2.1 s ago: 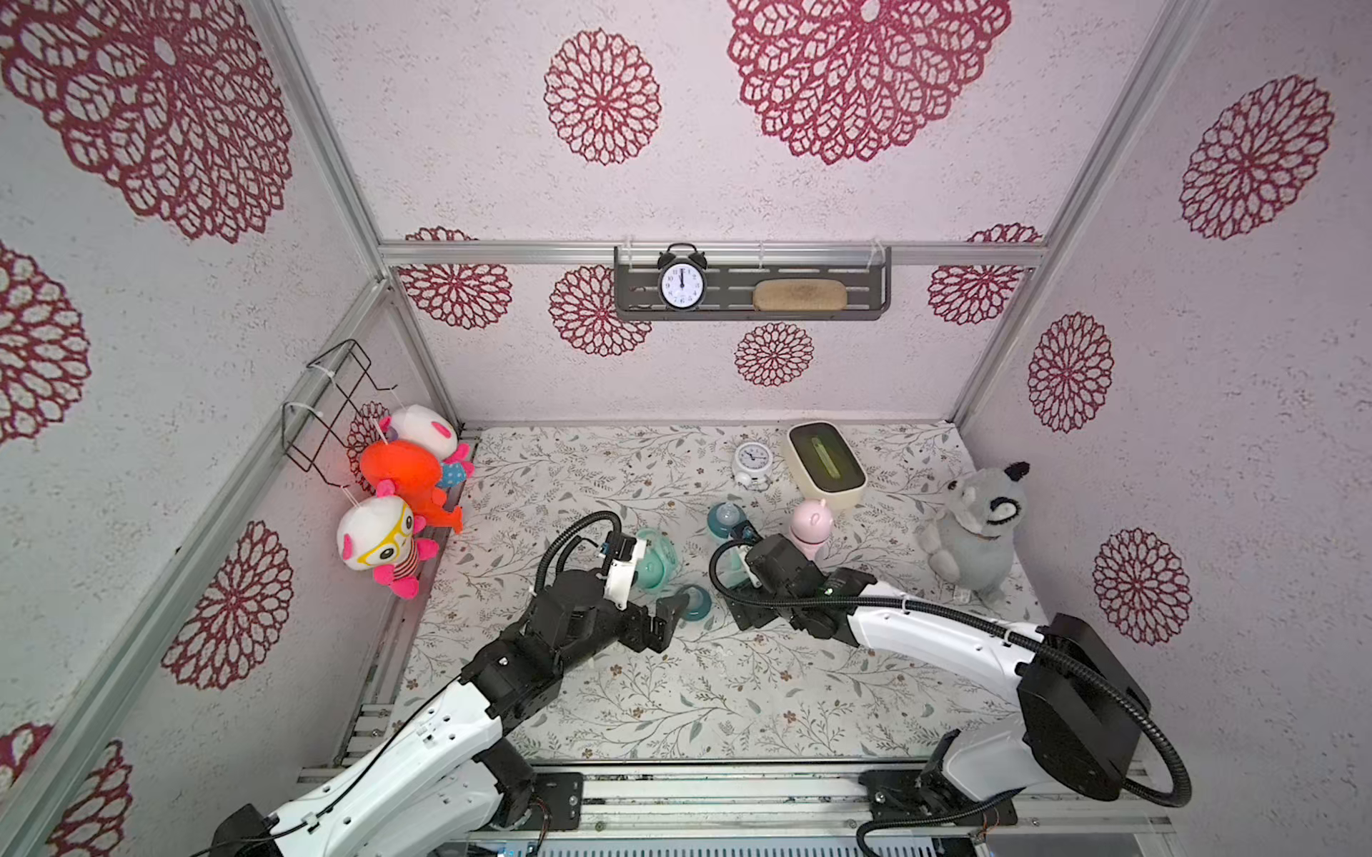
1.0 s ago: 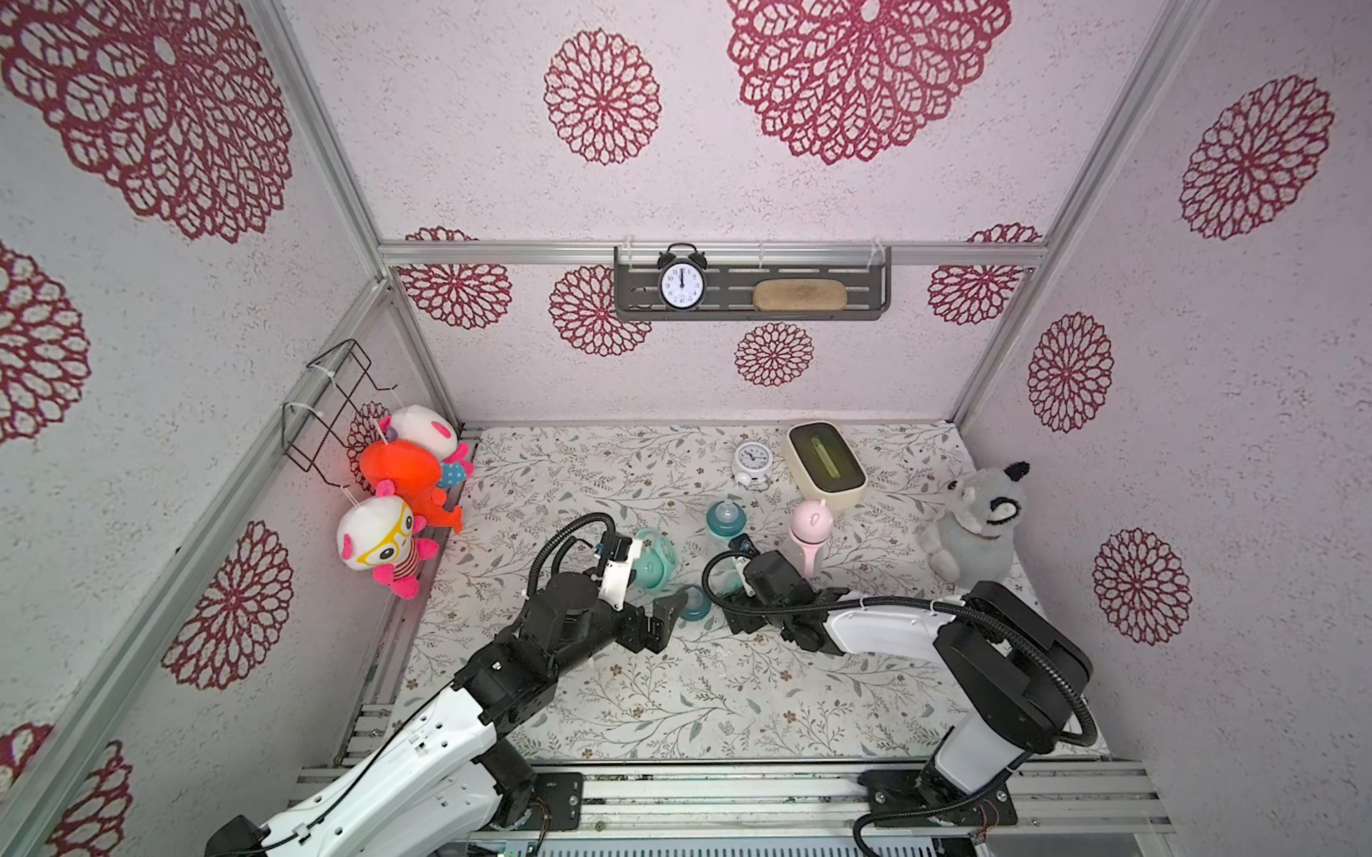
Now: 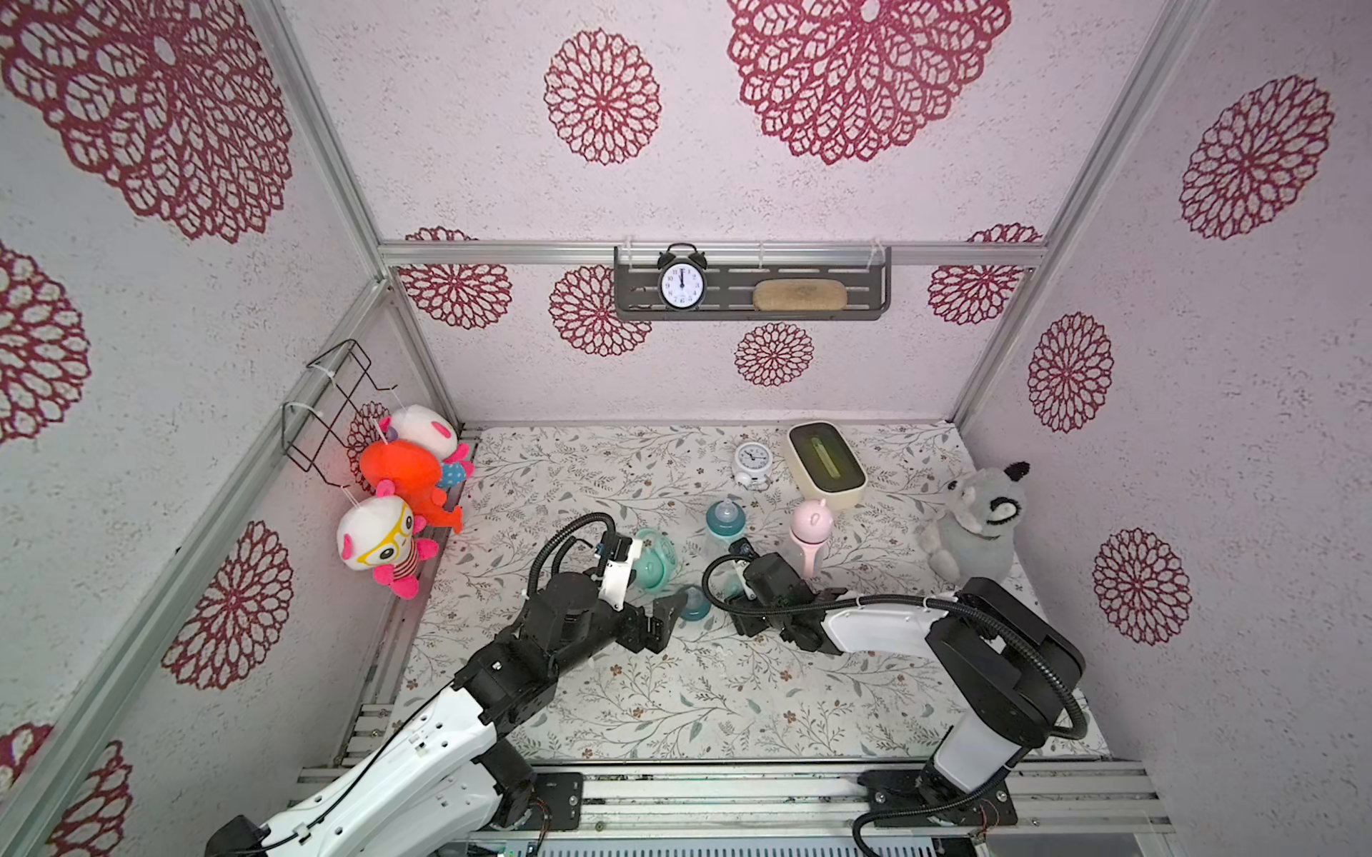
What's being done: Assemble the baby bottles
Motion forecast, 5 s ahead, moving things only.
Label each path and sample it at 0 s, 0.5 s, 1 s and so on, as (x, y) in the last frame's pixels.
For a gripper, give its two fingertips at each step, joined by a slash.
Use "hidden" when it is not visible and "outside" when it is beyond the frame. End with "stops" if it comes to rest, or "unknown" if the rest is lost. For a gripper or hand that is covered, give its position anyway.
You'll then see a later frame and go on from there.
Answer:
mint bottle cap: (733, 578) (735, 611) (734, 620) (731, 615) (728, 610) (727, 601) (730, 559) (734, 498) (730, 470) (726, 474) (724, 483)
robot's right gripper: (727, 602)/(756, 587) (731, 638)/(760, 618) (727, 643)/(764, 618) (728, 645)/(763, 622) (725, 640)/(758, 618) (727, 640)/(758, 619) (722, 589)/(754, 571) (726, 511)/(761, 494) (717, 494)/(750, 476) (713, 496)/(744, 478) (710, 502)/(741, 484)

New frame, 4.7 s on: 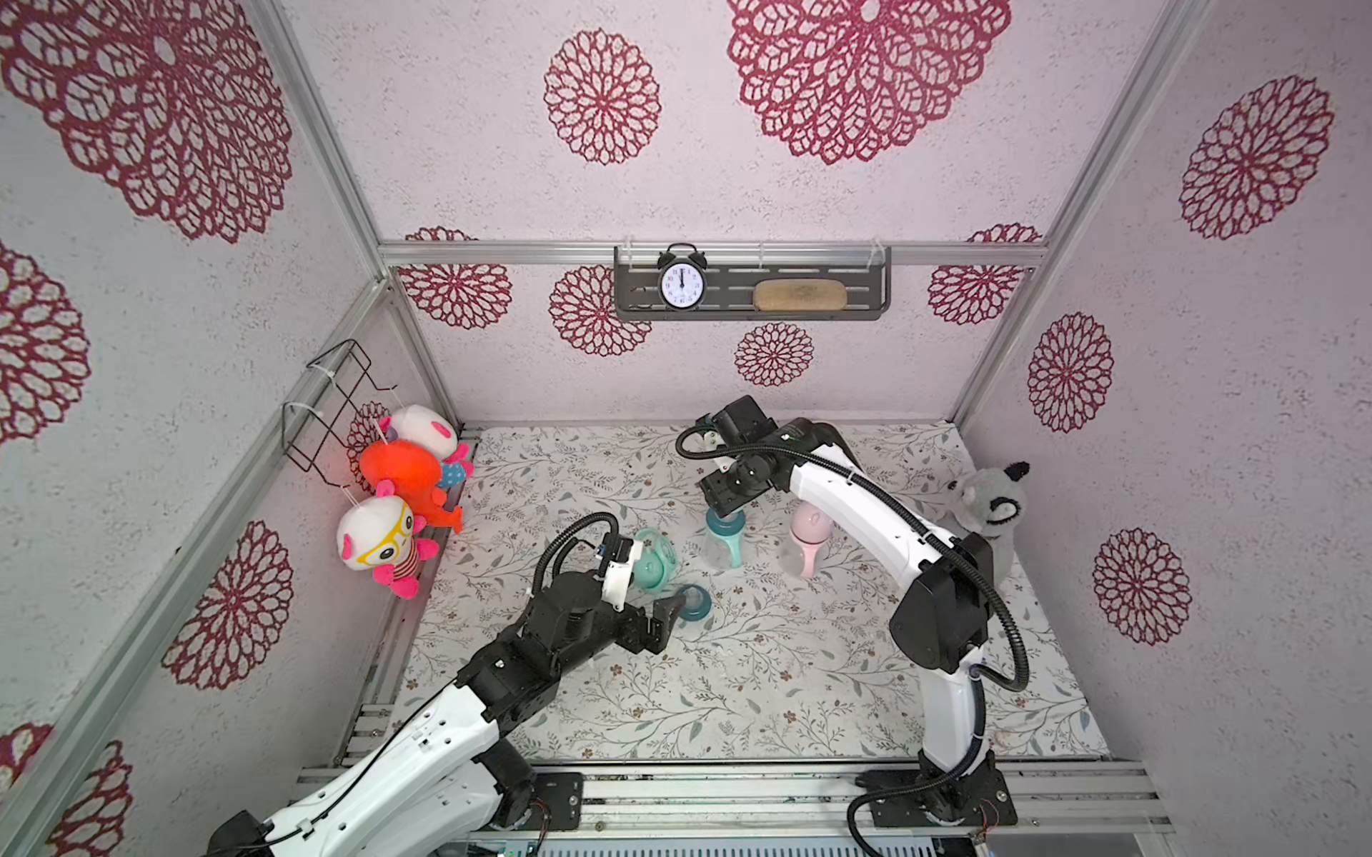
robot's right gripper: (710, 496)/(741, 478) (709, 504)/(740, 486) (708, 515)/(738, 497) (707, 516)/(736, 497) (707, 518)/(737, 499) stops

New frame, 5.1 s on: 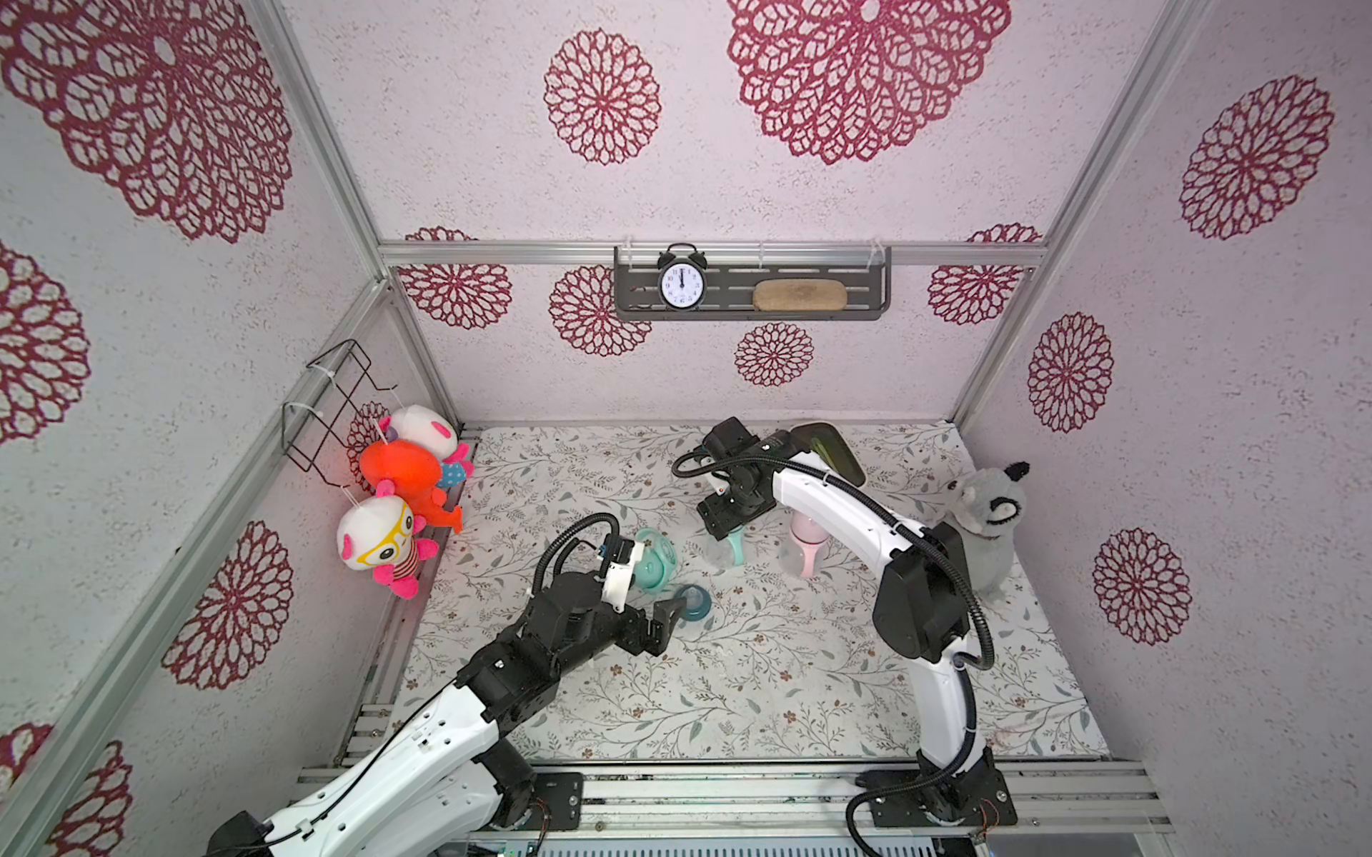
robot's left gripper: (634, 579)/(684, 602) (634, 579)/(684, 602) (631, 579)/(682, 602) (614, 563)/(668, 582) (556, 558)/(616, 559) (502, 576)/(560, 553) (493, 579)/(543, 547) (501, 576)/(549, 546) (504, 573)/(552, 544) (511, 574)/(557, 546) (540, 572)/(591, 556)
robot's right gripper: (711, 525)/(743, 507) (709, 518)/(744, 498) (708, 516)/(747, 494) (704, 501)/(747, 474) (680, 572)/(718, 534) (634, 621)/(665, 578) (602, 626)/(630, 585) (581, 616)/(609, 577) (580, 610)/(603, 580) (580, 605)/(600, 580) (604, 595)/(626, 569)

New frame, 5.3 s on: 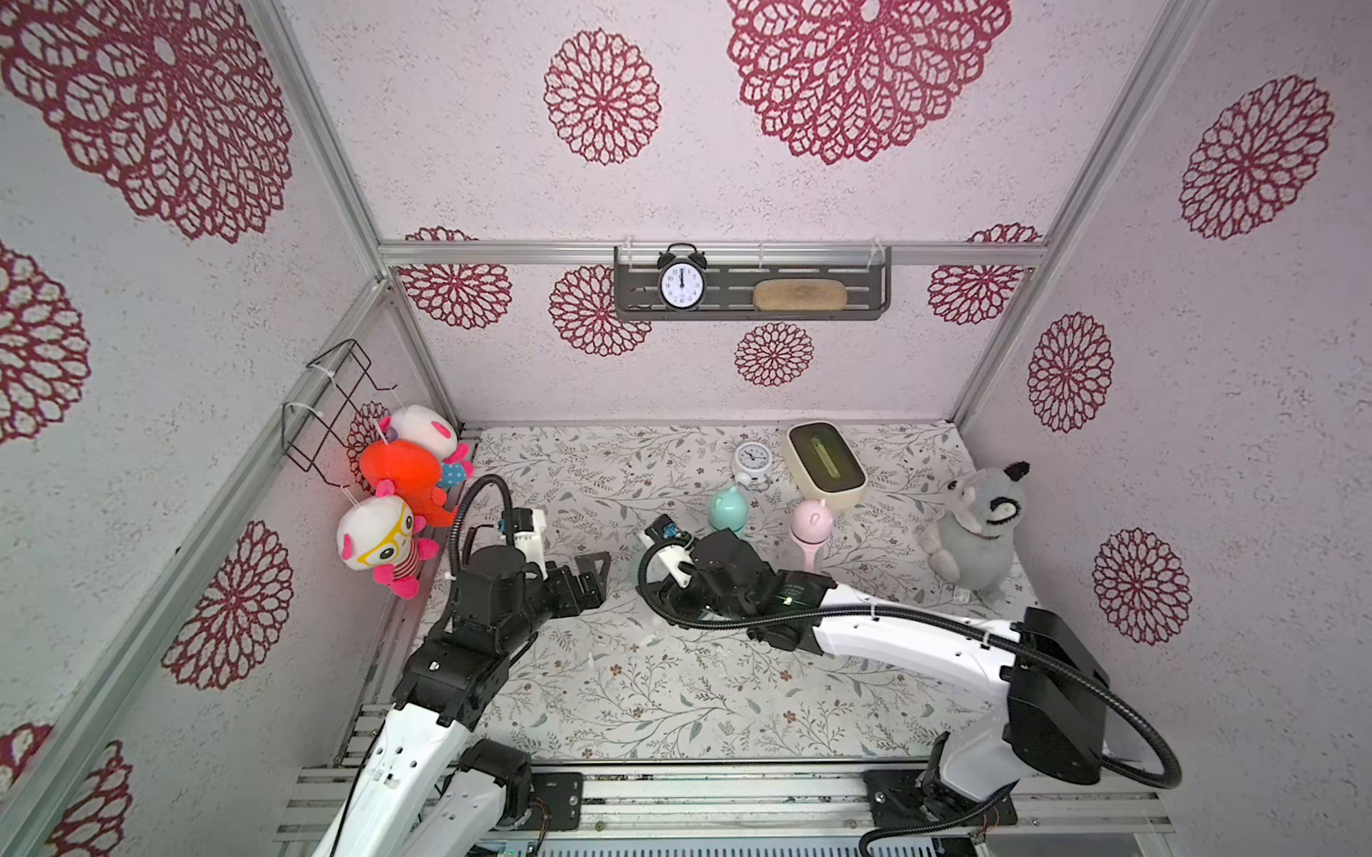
clear bottle body: (656, 587) (702, 573) (712, 568) (691, 571) (680, 575) (675, 576) (656, 572) (628, 564) (602, 554) stops
robot's left gripper: (558, 568)/(611, 559) (623, 569)/(672, 584) (657, 581)/(696, 621) (674, 574)/(711, 621) (675, 567)/(714, 613) (676, 565)/(708, 603) (653, 566)/(690, 600) (616, 572)/(659, 598) (582, 563)/(631, 579) stops
robot's right gripper: (640, 584)/(664, 559) (694, 558)/(720, 537) (703, 545)/(728, 525) (678, 557)/(699, 539) (667, 561)/(686, 541) (664, 560)/(683, 540) (660, 551)/(691, 521) (675, 545)/(710, 517) (664, 573)/(687, 556) (652, 561)/(672, 549) (650, 549)/(669, 540)

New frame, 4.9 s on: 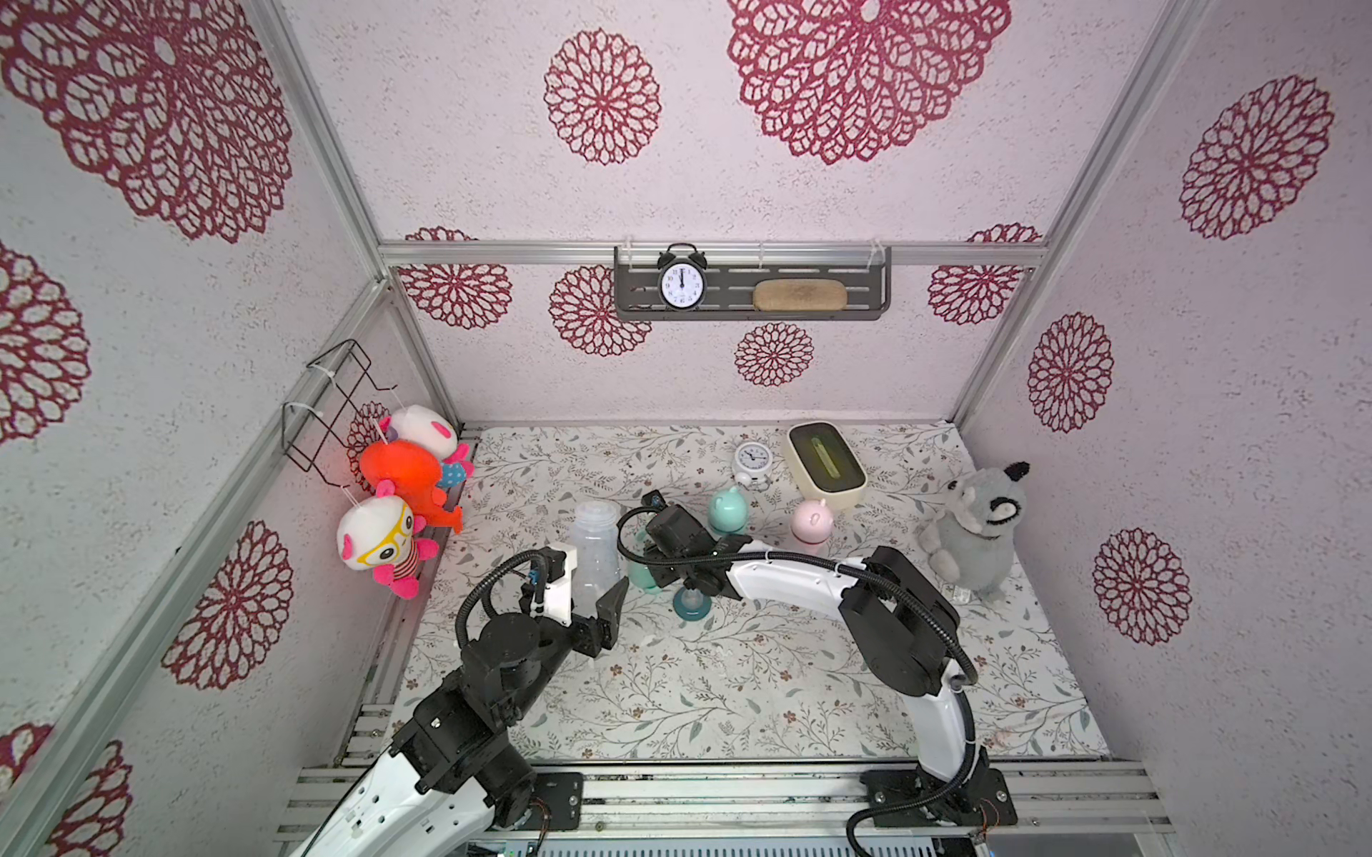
clear bottle body: (594, 553) (594, 553) (594, 553) (592, 555) (600, 555) (617, 553) stops
mint handle ring: (654, 555) (654, 555) (654, 555) (654, 559) (686, 606) hidden (716, 647) (740, 649) (734, 645) (727, 642) (722, 638)
robot's left gripper: (578, 566)/(626, 581) (578, 566)/(627, 581) (579, 567)/(627, 582) (576, 568)/(625, 583) (584, 567)/(632, 584) (598, 565)/(645, 583) stops
robot's right gripper: (650, 549)/(670, 540) (654, 552)/(671, 544) (660, 550)/(666, 547) (664, 550)/(669, 547) (691, 603)/(696, 598) (747, 649)/(751, 644) (730, 654)/(738, 643) (723, 671)/(754, 644) (746, 686)/(770, 676) (735, 685)/(754, 681) (723, 678)/(738, 676)

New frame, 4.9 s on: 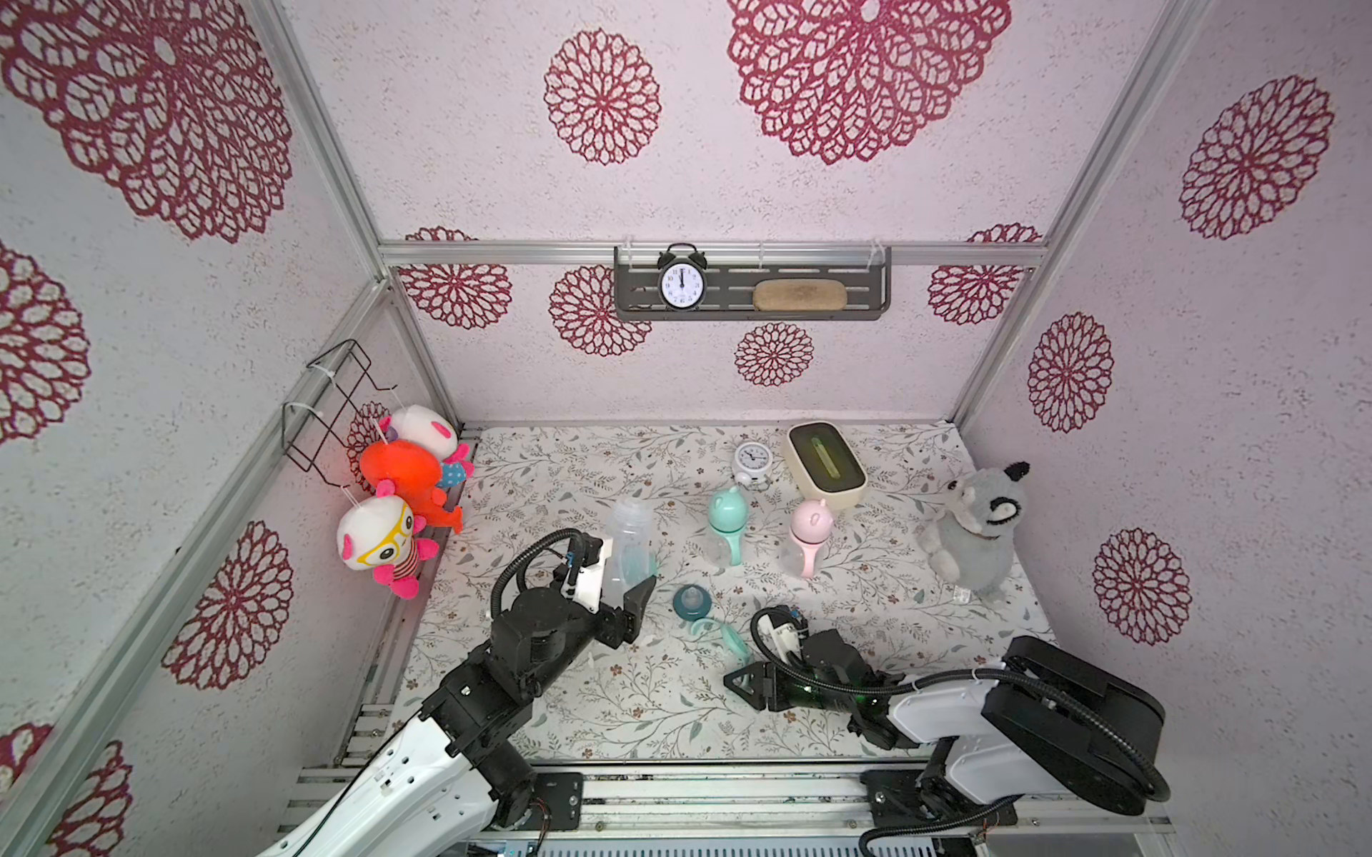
clear bottle body: (626, 551) (627, 549) (628, 548) (628, 548) (637, 557) (658, 569) (668, 572) (667, 570) hidden hidden (645, 563)
mint handle ring: (722, 638) (722, 638) (712, 640) (717, 631) (724, 569) (714, 502) (689, 511) (680, 520) (680, 524) (681, 521) (666, 525)
robot's left gripper: (606, 560)/(652, 579) (606, 558)/(652, 578) (606, 559)/(652, 579) (606, 559)/(652, 579) (618, 563)/(662, 586) (646, 576)/(683, 607) (665, 563)/(700, 595) (664, 559)/(700, 590) (660, 555)/(698, 586) (654, 553)/(693, 582) (650, 549)/(688, 579)
robot's right gripper: (726, 680)/(741, 678) (723, 675)/(732, 674) (724, 674)/(730, 674) (729, 657)/(732, 657) (743, 601)/(746, 601) (754, 510)/(758, 509) (733, 515)/(738, 513) (733, 522)/(737, 520) (724, 527)/(728, 525) (716, 526)/(720, 524) (696, 542)/(734, 517)

